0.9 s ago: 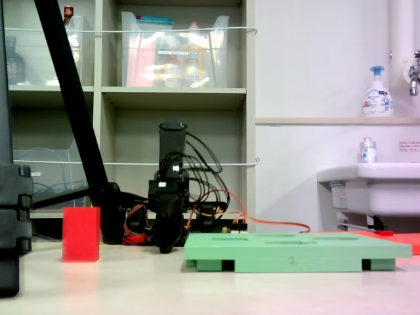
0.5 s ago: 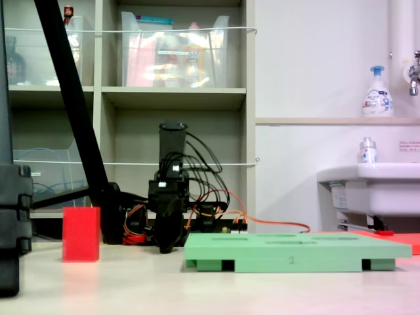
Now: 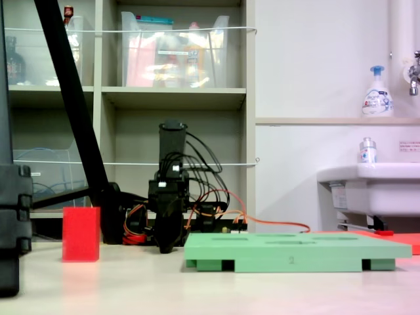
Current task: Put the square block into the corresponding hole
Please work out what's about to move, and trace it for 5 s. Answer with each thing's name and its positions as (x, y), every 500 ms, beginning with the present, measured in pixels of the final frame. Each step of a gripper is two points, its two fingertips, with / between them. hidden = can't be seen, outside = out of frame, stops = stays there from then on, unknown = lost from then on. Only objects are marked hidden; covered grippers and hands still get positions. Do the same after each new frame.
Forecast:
red square block: (81, 234) (81, 234) (81, 234) (81, 234) (81, 234) (81, 234) (81, 234) (85, 233) (112, 222) (153, 206) (194, 190)
black robot gripper: (164, 249)/(166, 253) (129, 224)/(159, 251) (106, 185)/(152, 216) (76, 165)/(136, 201) (46, 195)/(122, 230) (41, 210)/(115, 245) (43, 221)/(106, 246) (56, 229)/(106, 238) (89, 222)/(133, 224) (130, 208)/(174, 208) (172, 193)/(214, 192)

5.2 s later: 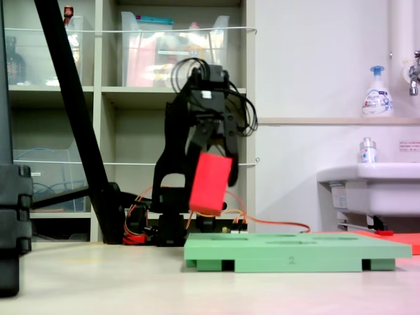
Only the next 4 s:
red square block: (211, 184) (224, 203) (228, 214) (232, 218) (234, 228) (230, 234) stops
black robot gripper: (188, 188)/(230, 186) (202, 206)/(243, 205) (206, 215)/(248, 216) (211, 218)/(251, 219) (212, 228)/(254, 230) (197, 211)/(252, 219) (178, 133)/(233, 144) (136, 100)/(165, 133) (143, 204)/(163, 231)

